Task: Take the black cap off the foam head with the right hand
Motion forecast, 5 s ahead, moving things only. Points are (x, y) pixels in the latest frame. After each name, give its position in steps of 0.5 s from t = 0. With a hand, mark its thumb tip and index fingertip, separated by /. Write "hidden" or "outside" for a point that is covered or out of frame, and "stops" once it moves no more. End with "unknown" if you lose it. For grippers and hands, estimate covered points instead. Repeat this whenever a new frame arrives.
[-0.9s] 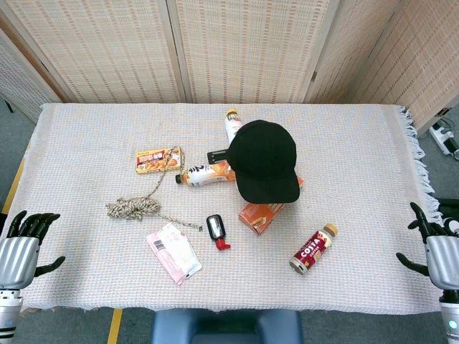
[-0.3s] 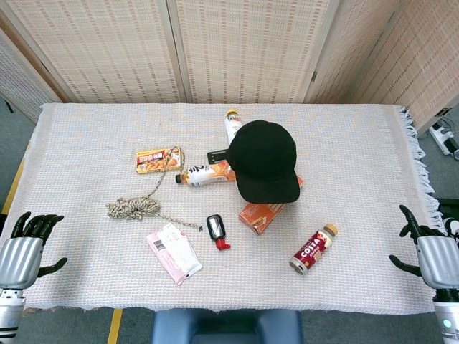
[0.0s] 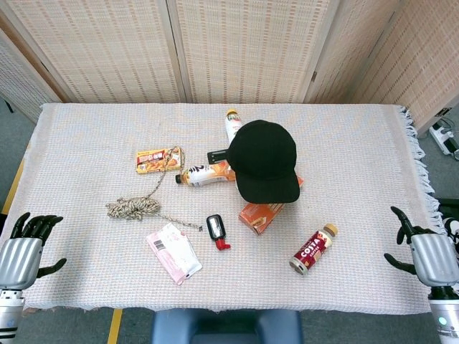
black baseball cap: (263, 162) (263, 162) (263, 162) (263, 162) (266, 159) (271, 140) (284, 122) (323, 131) (343, 148) (340, 161) (338, 172)
left robot hand: (66, 259)/(62, 218) (65, 261)/(62, 219) (63, 262)/(60, 221) (64, 264)/(60, 222) (64, 264)/(61, 222) (67, 266)/(65, 224) (72, 268)/(71, 226) (76, 270)/(76, 227) (78, 271)/(79, 229) stops
right robot hand: (384, 254)/(392, 207) (335, 227)/(337, 200) (297, 210)/(298, 187) (291, 203)/(291, 182) (292, 194)/(293, 177) (301, 167)/(304, 157) (319, 143)/(321, 136) (342, 148)/(344, 140) (351, 170)/(354, 158) (350, 188)/(351, 175) (347, 206)/(352, 179)

